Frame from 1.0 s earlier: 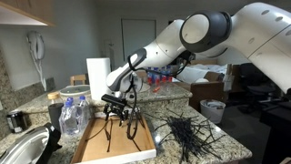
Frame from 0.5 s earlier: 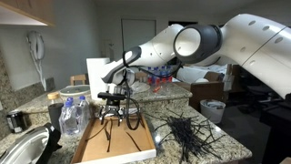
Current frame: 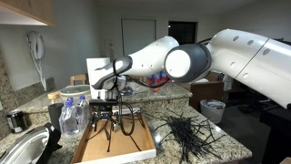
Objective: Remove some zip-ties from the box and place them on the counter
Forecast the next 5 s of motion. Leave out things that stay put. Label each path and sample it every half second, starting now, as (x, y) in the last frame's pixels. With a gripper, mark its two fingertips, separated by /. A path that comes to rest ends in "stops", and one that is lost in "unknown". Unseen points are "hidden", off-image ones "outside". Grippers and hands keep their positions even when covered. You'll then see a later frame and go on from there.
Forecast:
black zip-tie: (99, 132) (99, 132) (99, 132) (100, 131) (102, 130) (104, 123) (107, 115) (121, 108) (136, 103) (154, 101) (178, 108)
gripper: (113, 131)/(97, 131) (115, 125)/(100, 127) (115, 127)/(101, 128) (109, 126)/(103, 127) (106, 126)/(104, 126) (108, 123)/(106, 123) (111, 109)/(110, 109) (125, 103)/(123, 103) (143, 98)/(141, 98) (160, 98)/(158, 99) (186, 100)/(184, 101)

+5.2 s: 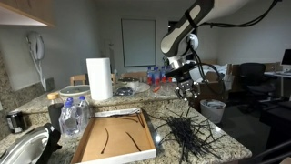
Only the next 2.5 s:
black zip-tie: (188, 112) (186, 116) (185, 120) (184, 123) stops
gripper: (194, 104)/(192, 104) (187, 111)/(184, 111) (176, 103)/(167, 101) (161, 97)/(147, 94) (150, 85)/(134, 82) (170, 71)/(155, 70)

